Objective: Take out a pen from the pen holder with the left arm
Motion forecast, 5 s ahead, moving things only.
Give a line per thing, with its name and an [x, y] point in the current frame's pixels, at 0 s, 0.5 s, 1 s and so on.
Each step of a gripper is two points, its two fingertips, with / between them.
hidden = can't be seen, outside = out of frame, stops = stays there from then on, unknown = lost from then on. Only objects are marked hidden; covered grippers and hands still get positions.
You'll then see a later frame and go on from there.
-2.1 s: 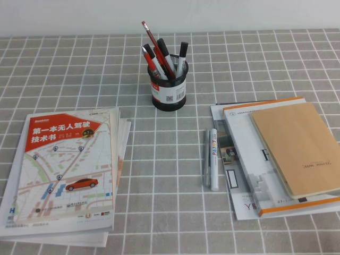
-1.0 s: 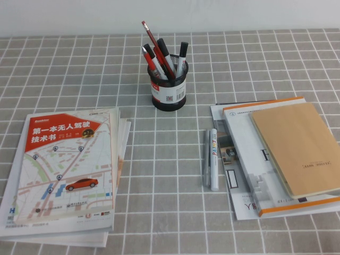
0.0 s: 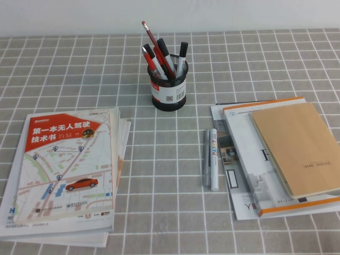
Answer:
red pen: [156, 71] [156, 71] [156, 71] [156, 71] [156, 71] [156, 72] [156, 66] [156, 58] [155, 50] [136, 74] [112, 105]
black robot gripper: outside outside [89, 58]/[92, 68] [134, 46]/[133, 60] [149, 45]/[148, 58] [149, 57]/[148, 64] [149, 51]/[148, 57] [150, 41]/[149, 47] [151, 31]/[149, 37] [134, 50]/[135, 55] [113, 77]/[117, 80]

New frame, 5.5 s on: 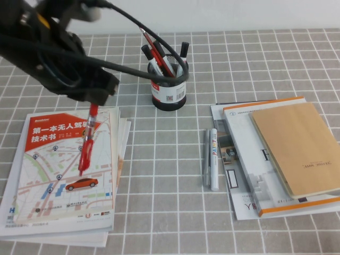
red pen: [89, 136] [142, 155] [189, 146] [198, 156] [197, 154] [197, 152] stops
black robot gripper: [92, 104]/[99, 105] [147, 129]/[154, 131] [190, 122]/[197, 123] [199, 133]/[206, 135] [198, 133]/[205, 134] [197, 132]/[204, 133] [193, 132]/[204, 132] [195, 119]/[211, 119] [195, 93]/[209, 96] [148, 119]/[163, 122] [104, 145]/[118, 150]

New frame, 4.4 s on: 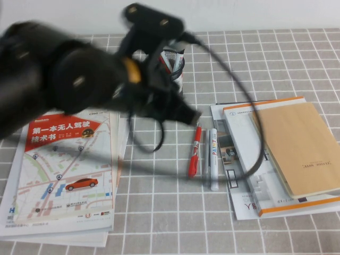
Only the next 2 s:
black robot gripper: [157, 113]/[173, 115] [113, 143]/[126, 149] [68, 150]/[82, 155] outside outside

